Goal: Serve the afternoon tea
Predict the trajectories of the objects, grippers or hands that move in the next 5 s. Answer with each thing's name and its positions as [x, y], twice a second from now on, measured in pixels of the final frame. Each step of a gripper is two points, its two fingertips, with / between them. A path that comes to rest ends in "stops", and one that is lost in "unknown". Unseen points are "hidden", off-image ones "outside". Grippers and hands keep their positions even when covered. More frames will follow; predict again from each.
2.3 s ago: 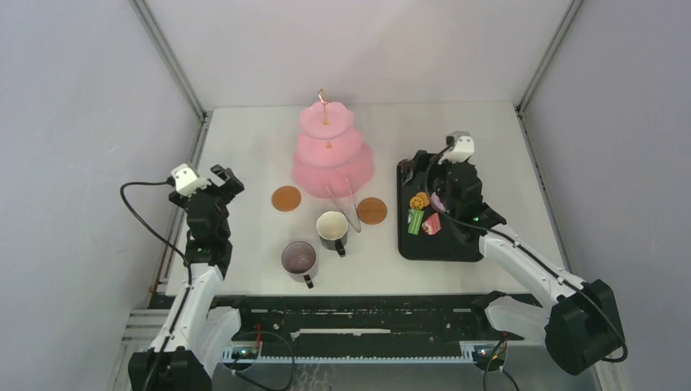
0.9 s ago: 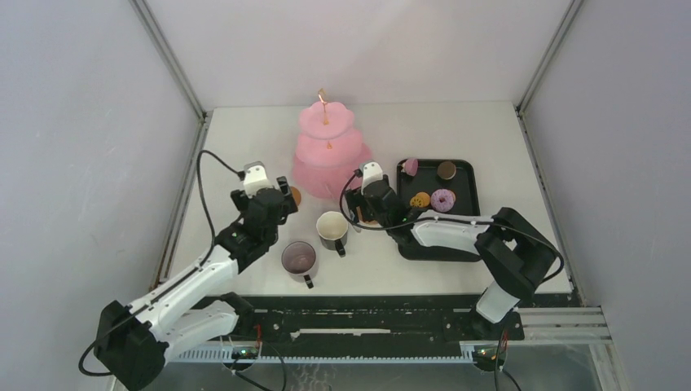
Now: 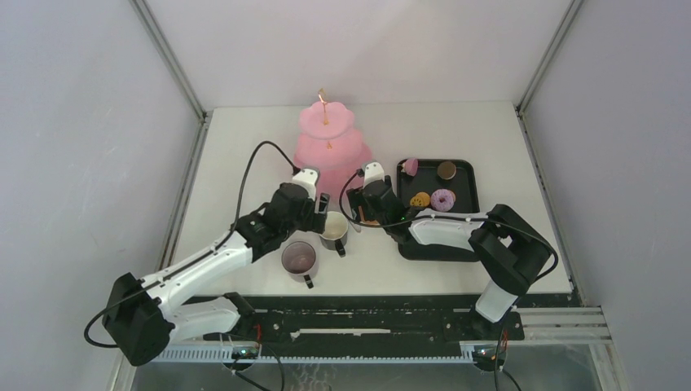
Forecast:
black mug with cream interior: [333, 230] [326, 229] [319, 227] [285, 211] [256, 210] [254, 220] stops
robot's left gripper: [302, 208]/[325, 215] [312, 221]/[324, 225] [318, 222]/[319, 222] [271, 200]/[271, 200] [231, 214]/[231, 214] [237, 225]/[237, 225] [240, 226]/[240, 226] [241, 227]/[241, 227] [241, 224]/[243, 222] [235, 225]/[248, 213] [228, 223]/[241, 209]
robot's right gripper: [354, 206]/[376, 197] [356, 206]/[378, 198] [358, 204]/[381, 196] [355, 206]/[378, 197] [338, 197]/[364, 183] [333, 193]/[352, 179] [335, 190]/[352, 181] [335, 209]/[358, 196] [338, 216]/[361, 203] stops

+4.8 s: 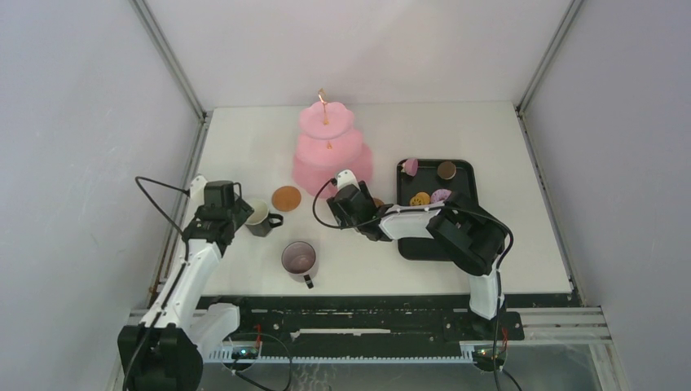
metal tongs with pink tips: hidden hidden hidden [352, 206] [370, 224] [394, 247] [425, 265] [428, 263] [428, 251] [428, 245] [428, 244]
robot's left gripper: [231, 222]/[244, 208] [226, 224]/[239, 210] [225, 224]/[237, 209] [222, 222]/[235, 206] [224, 222]/[237, 206] [250, 223]/[267, 212] [271, 220]/[290, 213] [281, 217]/[300, 211] [285, 215]/[304, 210] stops
robot's right gripper: [341, 214]/[359, 204] [344, 214]/[361, 205] [346, 213]/[357, 207] [347, 209]/[357, 203] [353, 220]/[363, 215] [390, 244]/[402, 241] [427, 263]/[440, 263] [426, 262]/[440, 263] [424, 250]/[437, 252] [424, 245]/[436, 247] [425, 244]/[438, 246]

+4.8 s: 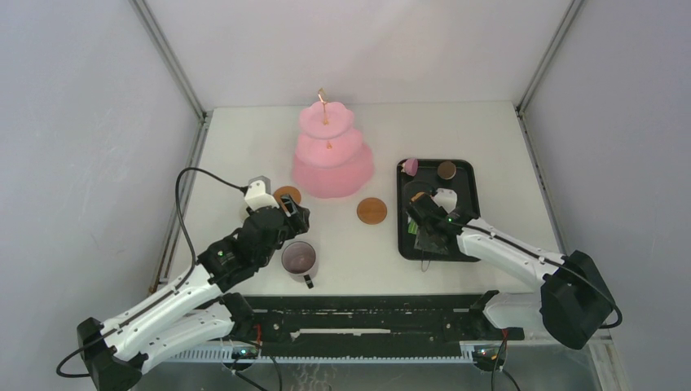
metal tongs with pink tips: [428, 244] [428, 243] [428, 246] [423, 245] [391, 228] [367, 203] [356, 191] [355, 186] [352, 182] [355, 182] [359, 188]
robot's right gripper: [424, 244]/[437, 246] [424, 244]/[438, 246] [427, 246]/[432, 247] [424, 246]/[429, 247] [389, 227]/[394, 227] [360, 197]/[364, 197] [356, 192]/[360, 192] [353, 186]/[361, 187] [349, 181]/[359, 183] [352, 183]/[362, 184] [355, 188]/[365, 189]

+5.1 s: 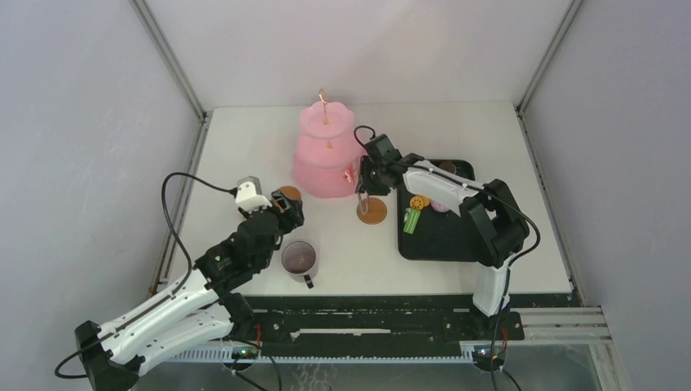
metal tongs with pink tips: [361, 189] [363, 200] [355, 201] [354, 193] [359, 180] [367, 178] [383, 190] [403, 232] [410, 241] stops
robot's left gripper: [280, 207]/[298, 200] [279, 207]/[298, 200] [279, 207]/[297, 200] [279, 205]/[298, 198] [282, 203]/[301, 197] [283, 203]/[302, 197] [281, 203]/[300, 197] [287, 205]/[306, 200] [292, 207]/[309, 203] [283, 219]/[299, 214] [281, 218]/[297, 213]
robot's right gripper: [357, 192]/[367, 193] [358, 202]/[367, 202] [352, 208]/[358, 208] [352, 194]/[357, 195] [358, 178]/[363, 179] [359, 177]/[364, 178] [379, 192]/[383, 193] [401, 232]/[405, 232] [408, 242]/[418, 244] [399, 242]/[410, 246] [401, 242]/[413, 246]

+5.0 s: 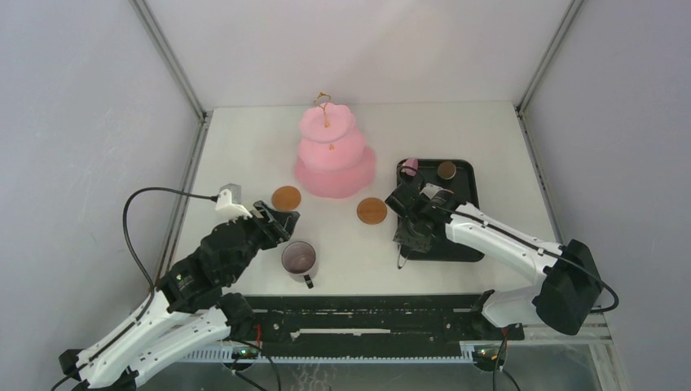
metal tongs with pink tips: [406, 242] [403, 239] [403, 237] [404, 237] [408, 239] [410, 243] [410, 242] [411, 240] [404, 232] [361, 214] [334, 205]
robot's right gripper: [401, 242]/[413, 246] [399, 241]/[411, 246] [398, 239]/[410, 244] [402, 238]/[414, 242] [408, 241]/[421, 244] [407, 246]/[420, 248] [405, 246]/[418, 248] [409, 246]/[418, 247] [402, 236]/[410, 237] [360, 220]/[368, 220] [332, 211]/[340, 211]

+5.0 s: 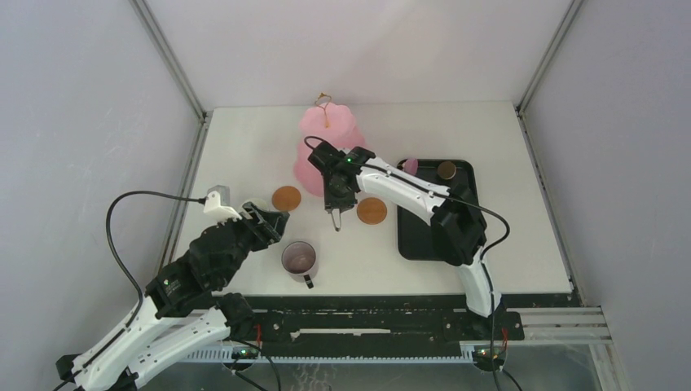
metal tongs with pink tips: [334, 205] [327, 203] [325, 203] [324, 207] [322, 211] [321, 212] [319, 213] [323, 218] [333, 234] [343, 259] [342, 257]
robot's left gripper: [271, 218]/[286, 213] [271, 218]/[286, 213] [272, 217]/[288, 211] [274, 217]/[290, 212] [272, 217]/[288, 212] [273, 220]/[288, 214] [272, 220]/[288, 215] [270, 222]/[286, 217] [267, 224]/[284, 219] [263, 229]/[279, 225] [262, 232]/[278, 228]
robot's right gripper: [332, 211]/[340, 211] [325, 210]/[333, 209] [324, 206]/[335, 205] [322, 204]/[335, 203] [324, 211]/[336, 209] [327, 216]/[328, 216] [327, 217]/[327, 217] [332, 222]/[332, 222] [343, 231]/[343, 231] [353, 261]/[353, 261] [349, 252]/[356, 251]

